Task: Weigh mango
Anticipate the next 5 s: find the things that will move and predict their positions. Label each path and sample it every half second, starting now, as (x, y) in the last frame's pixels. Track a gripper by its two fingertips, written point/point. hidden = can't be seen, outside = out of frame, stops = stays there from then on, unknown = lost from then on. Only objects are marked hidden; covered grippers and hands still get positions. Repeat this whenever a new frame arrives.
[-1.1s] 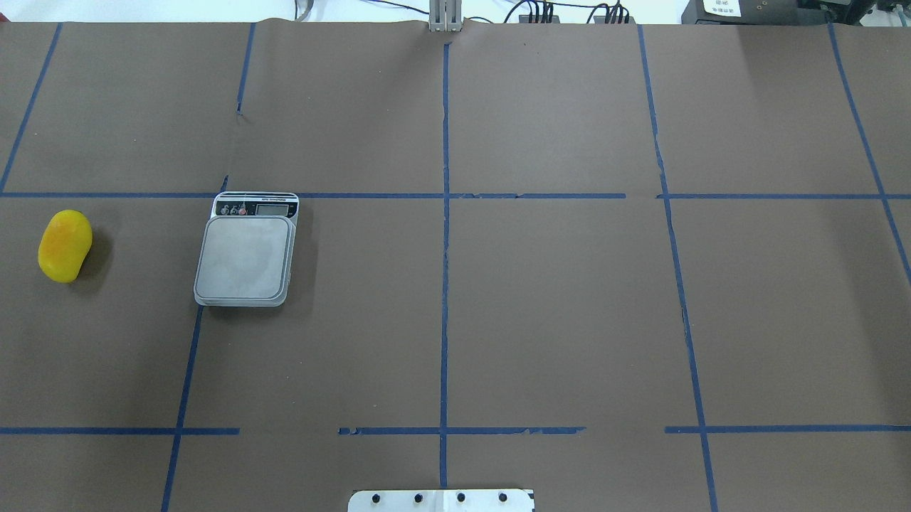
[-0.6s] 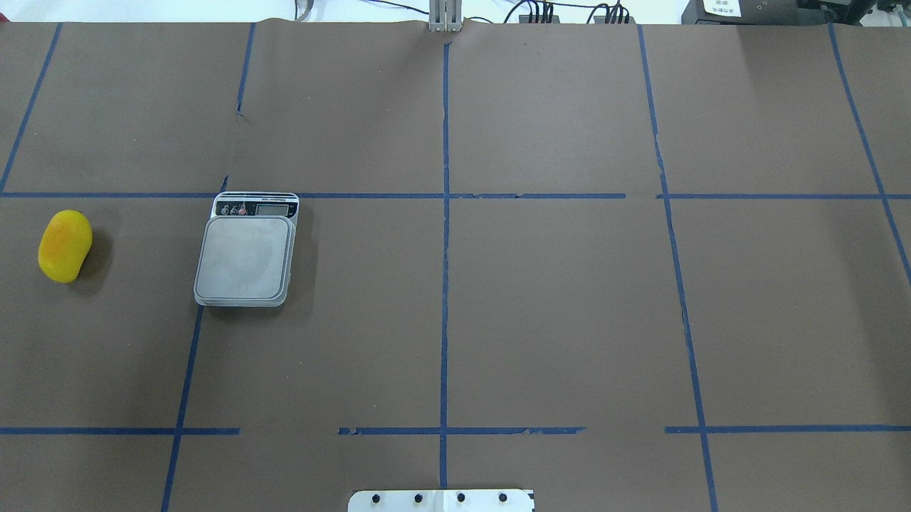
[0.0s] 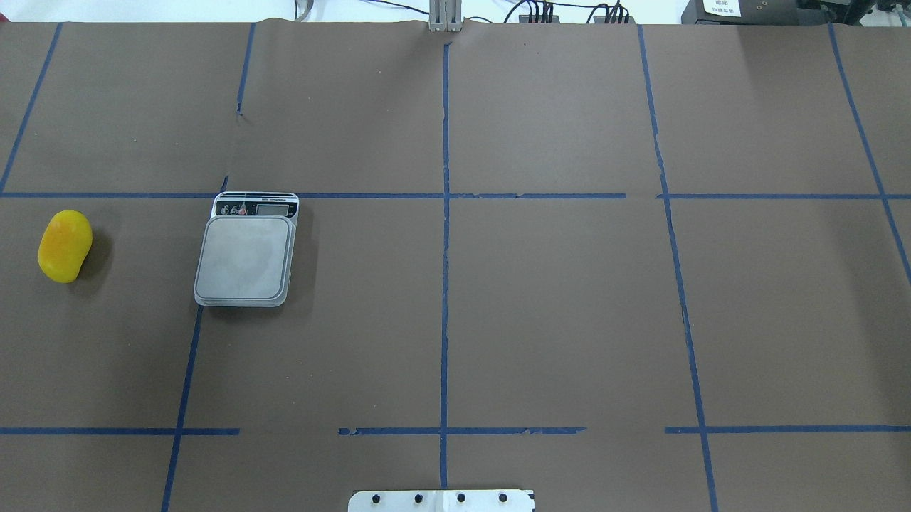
yellow mango: (66, 246) (69, 248) (73, 249) (82, 246) (115, 219) (157, 212) (211, 232) (229, 236) stops
robot's left gripper: outside outside/(36, 226) (36, 229)/(86, 236) (53, 242)/(99, 248) (81, 231)/(114, 235) (162, 192)/(197, 191) (210, 229)/(245, 227) (208, 234)/(253, 232) (142, 187)/(195, 186) outside outside

